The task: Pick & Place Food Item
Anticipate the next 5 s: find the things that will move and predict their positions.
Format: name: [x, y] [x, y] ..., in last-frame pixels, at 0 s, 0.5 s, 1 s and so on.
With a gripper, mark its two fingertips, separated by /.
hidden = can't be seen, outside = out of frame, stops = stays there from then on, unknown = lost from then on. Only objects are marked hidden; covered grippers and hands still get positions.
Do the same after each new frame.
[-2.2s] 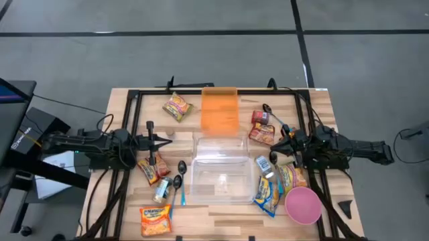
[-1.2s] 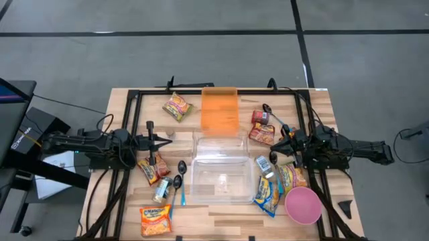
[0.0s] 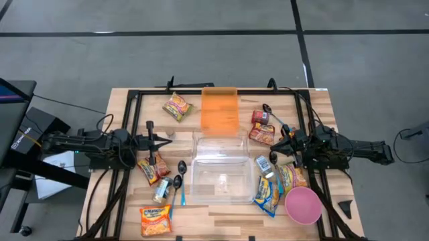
robot's left gripper: [172, 141]/[173, 141] [170, 139]/[170, 139] [168, 133]/[168, 133] [161, 115]/[159, 116] [160, 111]/[158, 114] [159, 111]/[156, 114] stops
robot's right gripper: [270, 149]/[270, 148] [270, 149]/[270, 148] [270, 149]/[270, 148] [285, 125]/[285, 125] [308, 111]/[307, 111] [306, 106]/[306, 106] [306, 106]/[305, 105] [302, 105]/[300, 104] [298, 97]/[298, 91] [269, 122]/[273, 115] [265, 128]/[267, 122]

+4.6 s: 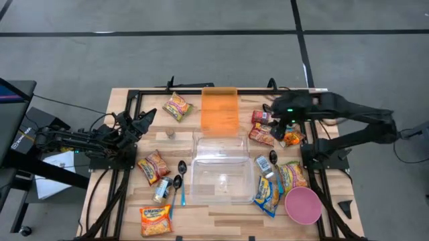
red ramen packet: [262, 133] [262, 133] [262, 133] [261, 133] [260, 132] [262, 134] [259, 138] [254, 141] [248, 145] [243, 158] [237, 170]
robot's right gripper: [268, 124]/[271, 117] [264, 129]/[266, 124] [266, 138]/[268, 133] [264, 138]/[265, 132] [263, 136]/[265, 131] [267, 135]/[267, 135] [271, 137]/[271, 137] [270, 134]/[270, 134] [259, 142]/[259, 142] [253, 158]/[253, 158] [242, 169]/[242, 169]

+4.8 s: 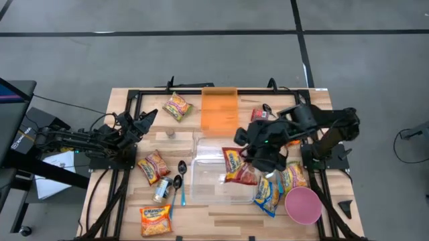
red ramen packet: [239, 167] [233, 175] [231, 181] [233, 182] [234, 183] [235, 183] stops
robot's right gripper: [245, 163]/[245, 163] [237, 175]/[237, 175] [236, 177]/[236, 177] [236, 177]/[236, 177] [239, 178]/[239, 178] [238, 178]/[238, 178] [241, 181]/[240, 181] [242, 182]/[240, 181] [242, 172]/[241, 171] [261, 174]/[261, 174] [259, 171]/[259, 171]

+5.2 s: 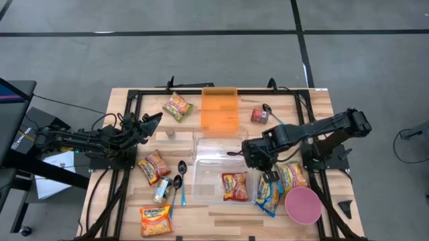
robot's left gripper: [163, 114]/[162, 117] [163, 114]/[162, 118] [163, 114]/[162, 118] [163, 113]/[161, 117] [159, 107]/[158, 112] [172, 105]/[177, 112] [153, 153]/[161, 155] [145, 166]/[151, 165] [154, 167]/[158, 166] stops
robot's right gripper: [257, 169]/[257, 169] [257, 168]/[257, 168] [259, 151]/[259, 151] [268, 134]/[268, 134] [269, 133]/[269, 133] [268, 133]/[268, 133] [266, 133]/[266, 133] stops

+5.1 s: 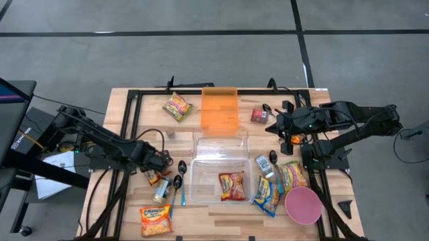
red ramen packet: [154, 167] [156, 166] [158, 163] [161, 162] [165, 160] [178, 159] [194, 162] [209, 167] [215, 176] [212, 180] [209, 180]
robot's left gripper: [153, 167]/[157, 166] [153, 165]/[156, 164] [157, 161]/[157, 161] [159, 160]/[159, 160] [167, 157]/[167, 157] [172, 152]/[172, 152] [192, 155]/[192, 155] [211, 165]/[211, 165] [216, 176]/[216, 176] [212, 179]/[212, 179] [208, 178]/[208, 178]

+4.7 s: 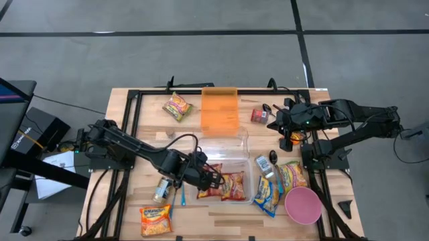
robot's left gripper: [210, 179]/[210, 179] [208, 178]/[208, 178] [209, 178]/[209, 178] [211, 180]/[211, 180] [210, 180]/[210, 180] [210, 180]/[210, 180] [209, 179]/[211, 180] [211, 172]/[213, 174] [192, 168]/[193, 170] [161, 213]/[161, 217] [151, 222]/[151, 225]

